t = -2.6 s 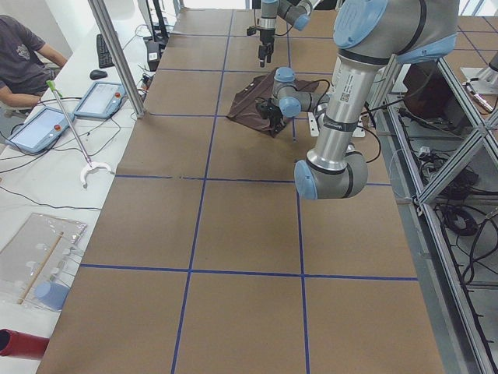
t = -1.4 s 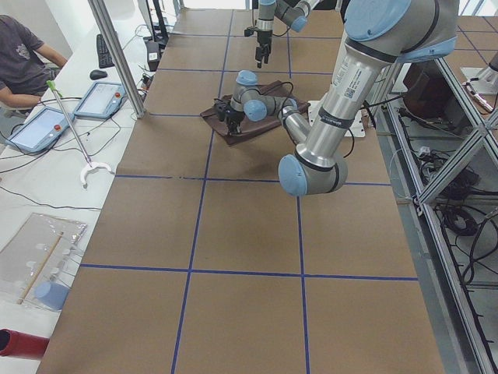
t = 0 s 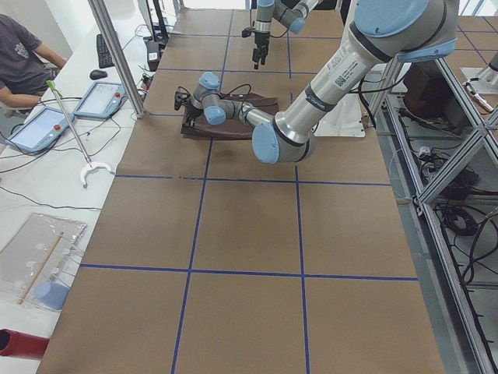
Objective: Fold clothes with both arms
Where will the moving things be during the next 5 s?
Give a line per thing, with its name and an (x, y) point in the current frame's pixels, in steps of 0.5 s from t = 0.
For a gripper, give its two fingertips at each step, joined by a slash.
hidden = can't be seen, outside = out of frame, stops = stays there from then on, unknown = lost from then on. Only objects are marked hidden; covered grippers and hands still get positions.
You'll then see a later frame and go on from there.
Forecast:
robot's left gripper: (186, 127)/(186, 127) (184, 128)/(184, 126) (179, 127)/(181, 115) (185, 121)/(187, 106) (200, 116)/(203, 101) (205, 118)/(207, 103) (208, 120)/(210, 105) stops
robot's right gripper: (256, 70)/(262, 66) (256, 70)/(262, 66) (255, 73)/(260, 68) (255, 83)/(258, 76) (262, 94)/(262, 84) (272, 107)/(271, 96) (275, 108)/(273, 95) (275, 107)/(273, 94) (274, 106)/(272, 93) (271, 102)/(269, 89) (268, 98)/(265, 85)

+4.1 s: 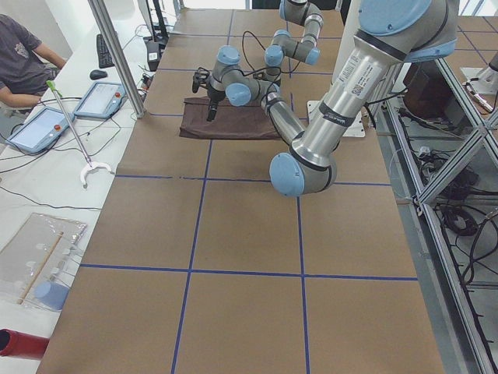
robot's right gripper: (274, 105)/(271, 92) (270, 101)/(268, 88) (268, 97)/(265, 84) (267, 97)/(264, 85) (268, 101)/(263, 92) (271, 104)/(265, 96) (272, 104)/(268, 99) stops

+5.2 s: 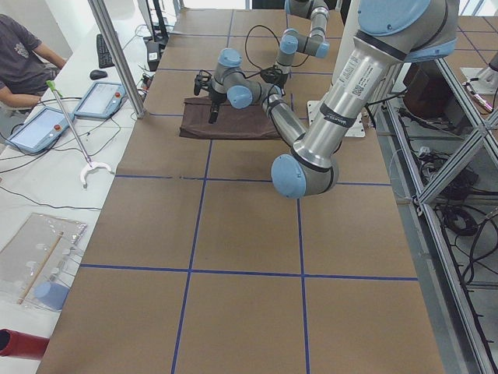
robot's left gripper: (210, 123)/(213, 108) (211, 123)/(213, 108) (211, 123)/(213, 108) (211, 124)/(213, 109) (211, 124)/(213, 108) (211, 121)/(214, 105) (211, 116)/(214, 101) (212, 110)/(216, 94) (214, 105)/(217, 89) stops
robot's right gripper: (273, 103)/(272, 101) (271, 101)/(271, 101) (270, 96)/(270, 96) (274, 88)/(274, 88) (273, 87)/(271, 85) (262, 85)/(258, 76) (242, 90)/(239, 80) (233, 92)/(230, 81) (237, 95)/(234, 84) (241, 95)/(238, 84) (243, 95)/(241, 84)

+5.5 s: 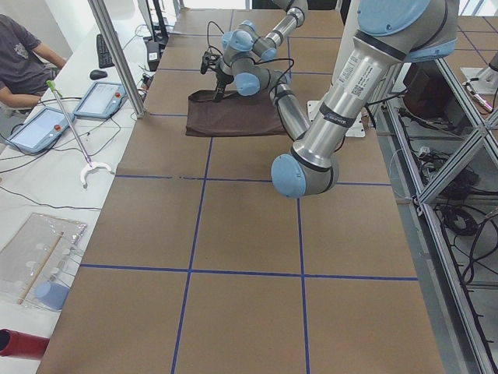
robot's left gripper: (214, 102)/(218, 85) (215, 102)/(219, 85) (215, 101)/(219, 85) (214, 102)/(218, 85) (214, 102)/(218, 85) (216, 102)/(220, 85) (216, 101)/(220, 85) (220, 105)/(223, 88) (241, 115)/(238, 98) (270, 126)/(262, 112) (287, 132)/(278, 120)
robot's right gripper: (243, 94)/(240, 83) (238, 88)/(236, 77) (230, 83)/(228, 72) (216, 91)/(214, 80) (208, 97)/(206, 86) (207, 98)/(205, 87) (204, 93)/(202, 82) (202, 87)/(200, 77) (215, 76)/(214, 67) (240, 70)/(240, 62) (248, 71)/(248, 63)

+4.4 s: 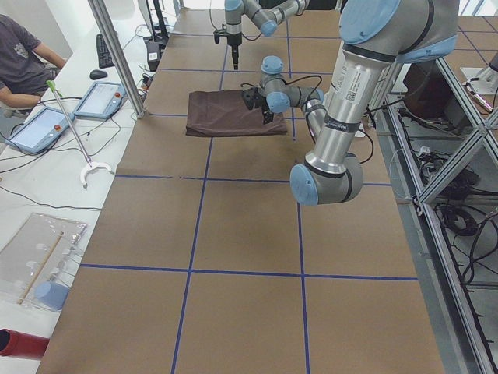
robot's left gripper: (264, 123)/(257, 109) (285, 131)/(276, 119) (289, 135)/(279, 123) (287, 135)/(279, 125) (284, 132)/(282, 129) (283, 130)/(283, 129) stops
robot's right gripper: (236, 70)/(236, 62) (248, 70)/(248, 63) (250, 74)/(250, 66) (250, 75)/(250, 67) (250, 75)/(250, 67) (251, 75)/(251, 67) (256, 85)/(260, 77) (266, 94)/(273, 87) (273, 99)/(280, 91) stops

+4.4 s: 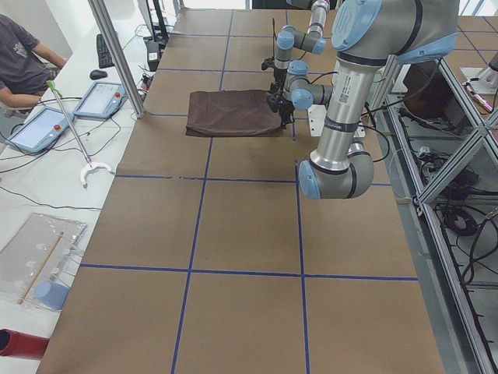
dark brown shirt: (236, 113) (236, 113) (236, 113) (236, 113) (236, 112) (240, 112) (242, 113) (241, 114) (237, 115) (229, 116) (223, 116)
robot's left gripper: (282, 127)/(282, 126) (282, 127)/(282, 126) (282, 126)/(282, 126) (282, 126)/(282, 126) (282, 126)/(282, 125) (283, 120)/(283, 120) (292, 111)/(292, 110) (286, 110)/(286, 109) (253, 112)/(252, 112) (207, 119)/(207, 117) (182, 138)/(178, 123)
robot's right gripper: (274, 100)/(282, 92) (273, 100)/(281, 92) (274, 100)/(280, 94) (274, 99)/(277, 96) (273, 97)/(273, 97) (273, 96)/(274, 95) (284, 91)/(285, 91) (272, 89)/(273, 89) (244, 87)/(244, 87) (215, 91)/(216, 90) (200, 90)/(208, 85)

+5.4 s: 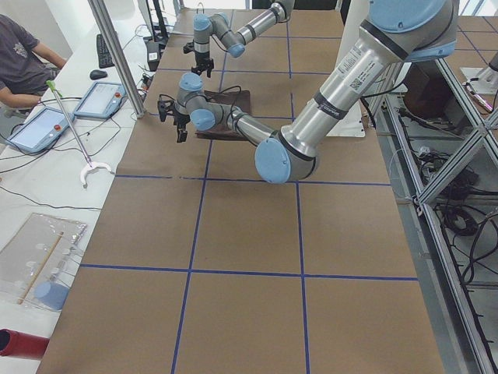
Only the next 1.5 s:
robot's left gripper: (179, 142)/(176, 126) (182, 142)/(180, 126) (185, 140)/(183, 123) (192, 132)/(191, 114)
robot's right gripper: (198, 85)/(208, 79) (200, 72)/(208, 64) (204, 73)/(210, 65) (213, 91)/(221, 83)

